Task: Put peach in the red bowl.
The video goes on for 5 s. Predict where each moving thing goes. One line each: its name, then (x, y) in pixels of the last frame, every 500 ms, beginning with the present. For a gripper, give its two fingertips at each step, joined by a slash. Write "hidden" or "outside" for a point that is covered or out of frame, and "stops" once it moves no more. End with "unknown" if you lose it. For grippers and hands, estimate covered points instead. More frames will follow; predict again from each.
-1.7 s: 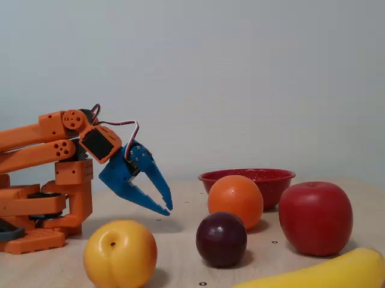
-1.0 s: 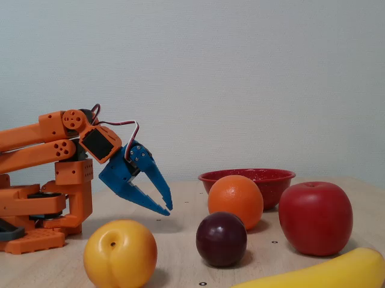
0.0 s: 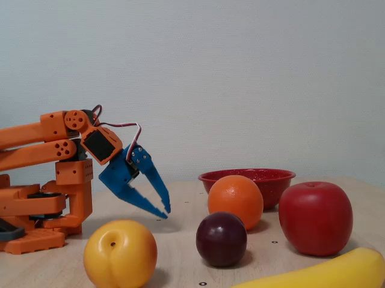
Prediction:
yellow peach: (120, 254) (120, 254) (120, 254) (120, 254) (120, 254) (120, 254) (120, 254) (120, 254) (119, 255) (113, 256) (106, 256)
gripper: (163, 227)/(163, 227) (167, 203)/(167, 203) (168, 178)/(168, 178) (142, 174)/(147, 172) (112, 192)/(171, 189) (86, 198)/(155, 199) (67, 193)/(140, 195) (65, 222)/(138, 225) (66, 228)/(140, 230) (66, 242)/(141, 245) (68, 258)/(143, 261)

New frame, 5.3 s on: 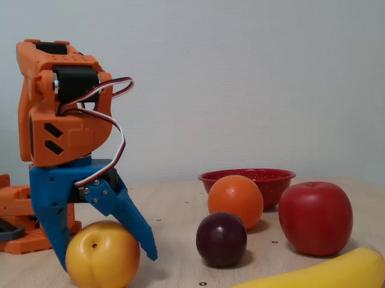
yellow peach: (103, 256) (103, 257) (104, 257) (105, 256) (101, 247) (109, 185) (214, 105) (235, 104) (237, 114) (237, 131) (236, 159)
gripper: (71, 267)/(146, 270) (72, 269)/(145, 272) (72, 270)/(144, 272) (71, 270)/(143, 270) (70, 256)/(141, 258) (84, 198)/(157, 196) (195, 125)/(253, 108) (220, 122)/(261, 104) (235, 130)/(265, 109) (220, 148)/(246, 131) (220, 191)/(246, 179)

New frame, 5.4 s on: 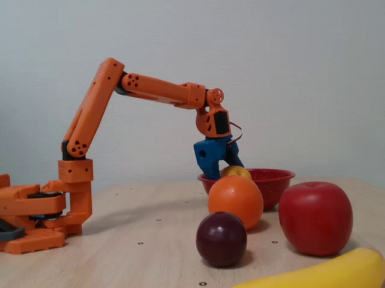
yellow peach: (236, 181) (238, 182) (240, 183) stops
gripper: (222, 195)/(244, 183) (226, 191)/(248, 178) (236, 161)/(252, 147) (237, 139)/(237, 139) (217, 121)/(217, 121) (167, 130)/(167, 130) (140, 153)/(140, 153) (164, 205)/(164, 205) (161, 228)/(161, 228) (159, 236)/(159, 236) (159, 236)/(159, 236)

